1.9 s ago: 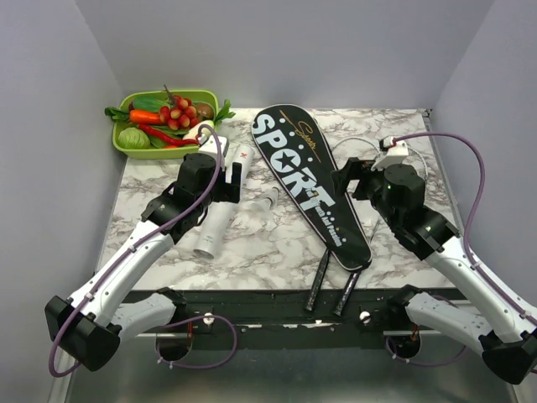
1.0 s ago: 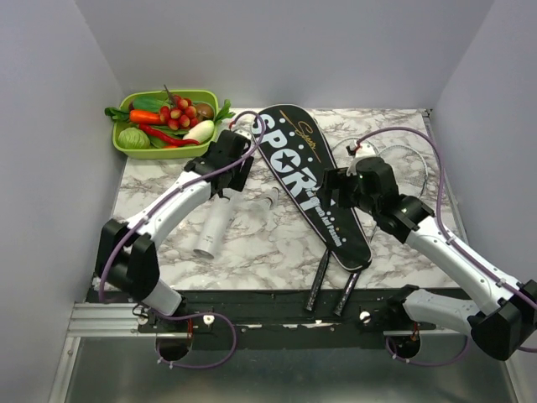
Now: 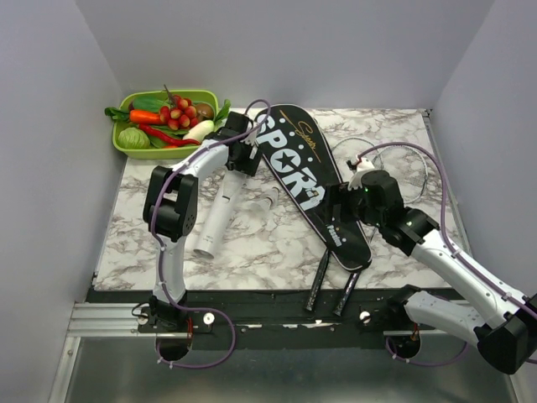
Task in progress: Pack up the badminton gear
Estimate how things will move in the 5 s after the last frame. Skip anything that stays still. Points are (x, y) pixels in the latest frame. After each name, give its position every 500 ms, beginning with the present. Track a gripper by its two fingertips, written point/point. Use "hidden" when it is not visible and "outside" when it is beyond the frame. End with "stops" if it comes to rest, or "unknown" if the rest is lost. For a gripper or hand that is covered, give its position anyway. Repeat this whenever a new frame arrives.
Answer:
white shuttlecock tube: (224, 201) (227, 205) (224, 207) (225, 218) (236, 256) (244, 268) (245, 273) stops
translucent tube lid: hidden hidden hidden hidden (292, 213) (305, 234) (307, 243) (306, 243) (306, 243) (309, 245) (315, 228)
robot's left gripper: (230, 165)/(252, 173) (238, 173)/(253, 179) (230, 171)/(247, 179) (239, 170)/(258, 182) (268, 220)/(281, 239) (281, 239)/(290, 261) (281, 245)/(290, 269) stops
robot's right gripper: (315, 209)/(339, 204) (313, 218)/(336, 213) (311, 219)/(333, 213) (315, 215)/(335, 205) (326, 243)/(340, 227) (321, 256)/(327, 241) (315, 248)/(317, 238) (307, 250)/(308, 244) (304, 248)/(304, 248) (309, 252)/(309, 252) (315, 223)/(315, 223)

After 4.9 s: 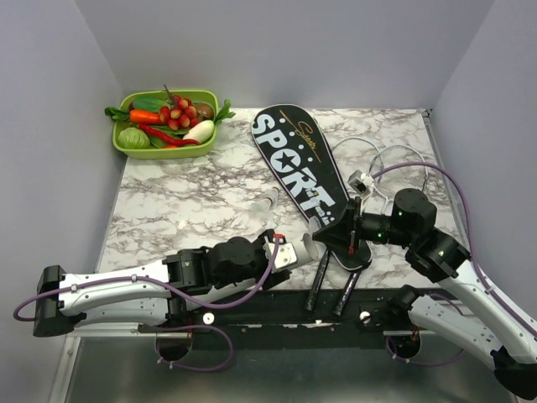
translucent tube lid: (315, 228) hidden (324, 189) hidden hidden hidden hidden hidden (326, 191) stops
robot's left gripper: (284, 247)/(292, 271) (282, 246)/(290, 270) (277, 242)/(287, 265) (275, 240)/(286, 263) (269, 237)/(281, 260) (266, 237)/(279, 260) stops
robot's right gripper: (313, 235)/(313, 235) (316, 188)/(316, 188) (313, 187)/(313, 187) (316, 189)/(324, 189) (305, 182)/(321, 178) (277, 210)/(291, 199) (261, 214)/(275, 202) (256, 211)/(267, 201) (258, 208)/(265, 201) (264, 202)/(264, 202) (269, 197)/(269, 197)

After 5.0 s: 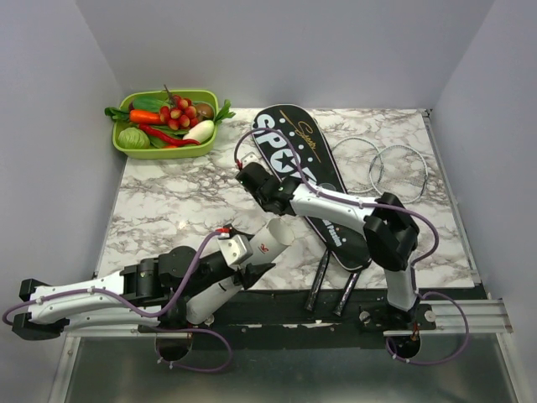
white shuttlecock tube: (238, 273) (243, 274) (247, 276) (239, 278) (236, 279) (234, 280) (232, 279) (231, 279) (231, 279) (231, 276) (224, 270)
white shuttlecock: hidden hidden (316, 204) (329, 241) (315, 257) (301, 259) (292, 259) hidden hidden hidden hidden
robot's left gripper: (263, 239)/(276, 262) (266, 240)/(278, 263) (280, 246)/(290, 270) (274, 249)/(281, 274) (273, 252)/(279, 278) (272, 253)/(278, 279) (272, 252)/(278, 278) (268, 250)/(275, 276) (267, 250)/(274, 275) (268, 249)/(275, 274) (251, 232)/(264, 255)
robot's right gripper: (269, 197)/(269, 197) (291, 194)/(291, 194) (324, 196)/(324, 196) (338, 232)/(338, 232) (323, 250)/(323, 250) (304, 248)/(304, 248) (291, 251)/(291, 251) (277, 258)/(277, 258) (279, 257)/(287, 247) (307, 205)/(324, 195) (298, 188)/(315, 180)

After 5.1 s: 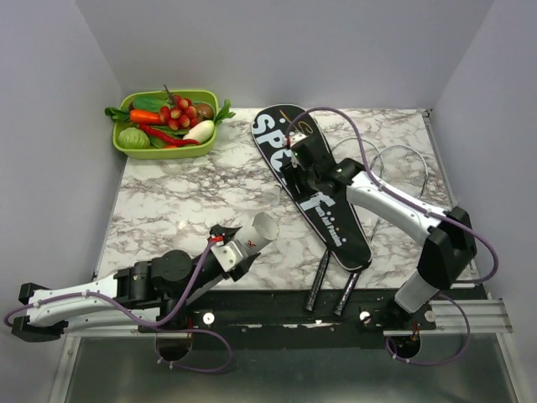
white shuttlecock tube: (222, 268) (219, 266) (217, 266) (217, 266) (222, 269) (227, 272) (231, 275) stops
white shuttlecock: (272, 196) hidden hidden hidden (289, 181) (297, 199) (303, 227) (309, 254) (295, 260) hidden hidden
robot's left gripper: (246, 229)/(261, 252) (242, 228)/(257, 250) (240, 228)/(255, 249) (240, 228)/(255, 249) (243, 229)/(258, 251) (262, 243)/(271, 267) (269, 252)/(276, 278) (270, 255)/(276, 280) (269, 254)/(275, 280) (267, 252)/(274, 277) (266, 251)/(273, 276)
robot's right gripper: (292, 192)/(309, 183) (274, 198)/(288, 187) (270, 197)/(283, 187) (278, 186)/(278, 186) (291, 180)/(291, 180) (314, 191)/(314, 191) (330, 238)/(330, 238) (319, 252)/(319, 252) (296, 256)/(296, 256) (276, 258)/(276, 258) (276, 257)/(281, 249)

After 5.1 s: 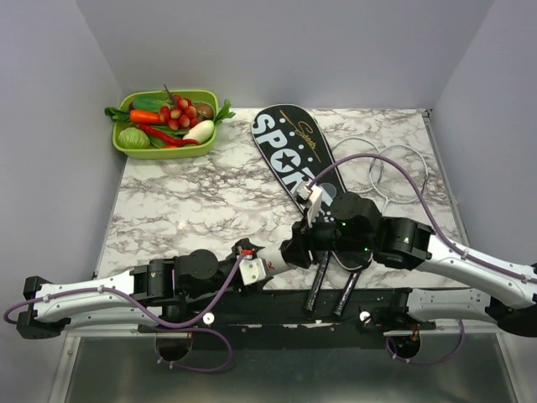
translucent tube lid: (326, 191) hidden hidden (326, 191) (326, 191) (326, 191) (326, 191) (323, 198) (318, 210) (310, 234) (302, 250)
robot's right gripper: (279, 255)/(285, 246) (304, 219)/(320, 208) (312, 190)/(331, 186) (306, 185)/(322, 182) (311, 189)/(322, 187) (314, 192)/(319, 191) (317, 193)/(317, 193) (319, 190)/(319, 190) (316, 201)/(316, 201) (309, 244)/(309, 244) (302, 259)/(302, 259)

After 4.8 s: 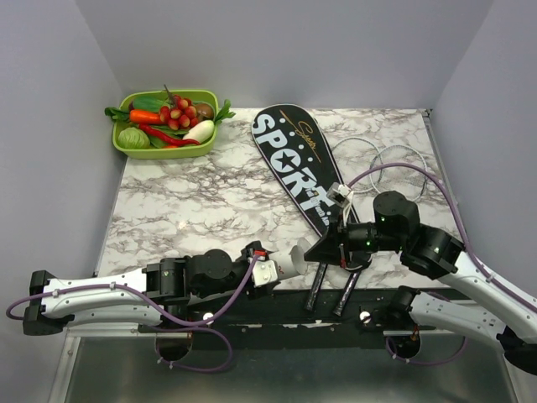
white shuttlecock tube: (239, 280) (237, 280) (236, 279) (236, 279) (235, 278) (233, 278) (229, 279) (226, 279) (225, 276) (223, 272) (222, 227)
translucent tube lid: (305, 249) (299, 253) (296, 254) (295, 254) (294, 253) (291, 253) (288, 256) (284, 256) (279, 246) (271, 235) (269, 176)
robot's left gripper: (275, 256)/(281, 281) (274, 254)/(280, 279) (273, 253)/(279, 278) (273, 253)/(279, 278) (272, 253)/(279, 278) (270, 252)/(277, 277) (269, 254)/(275, 280) (266, 254)/(272, 281) (256, 243)/(266, 267) (249, 236)/(262, 258) (251, 197)/(268, 217)
robot's right gripper: (305, 257)/(305, 257) (297, 266)/(297, 266) (293, 263)/(293, 263) (294, 262)/(294, 262) (290, 262)/(290, 262) (286, 264)/(286, 261) (286, 263)/(286, 255) (287, 258)/(288, 251) (280, 252)/(280, 252) (272, 245)/(272, 245) (317, 212)/(317, 212)

